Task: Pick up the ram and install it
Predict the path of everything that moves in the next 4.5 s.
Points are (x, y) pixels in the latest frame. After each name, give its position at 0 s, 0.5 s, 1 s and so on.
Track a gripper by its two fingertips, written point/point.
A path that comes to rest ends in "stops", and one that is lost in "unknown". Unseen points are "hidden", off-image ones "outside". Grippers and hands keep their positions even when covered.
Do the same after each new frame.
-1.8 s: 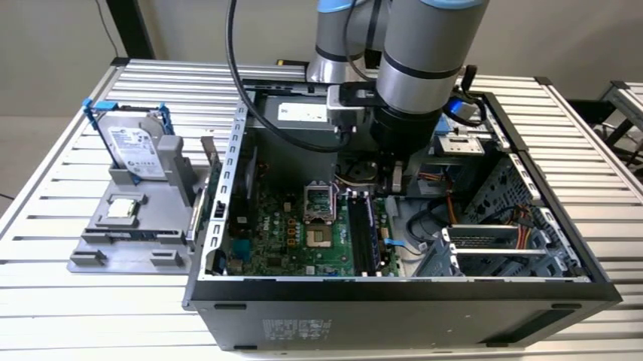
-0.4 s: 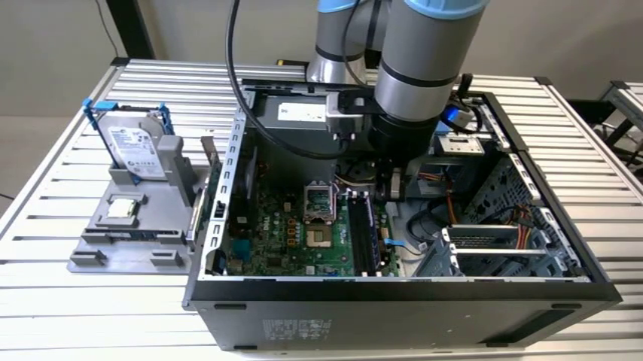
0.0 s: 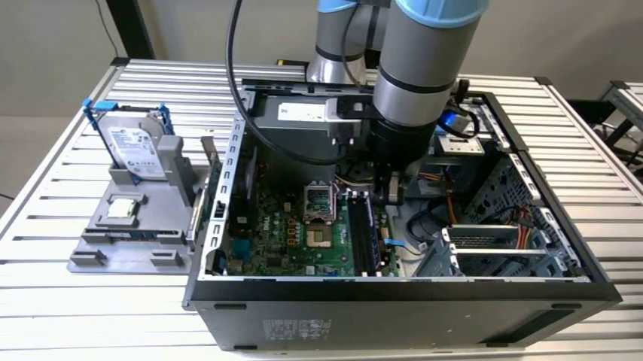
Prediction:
gripper: (377, 204)/(377, 204) (376, 208)/(376, 208) (376, 217)/(376, 217) (375, 220)/(375, 220) (374, 224)/(374, 224) (374, 223)/(374, 223) (377, 215)/(377, 215) (380, 206)/(380, 206) (384, 197)/(384, 197) (386, 190)/(386, 190)

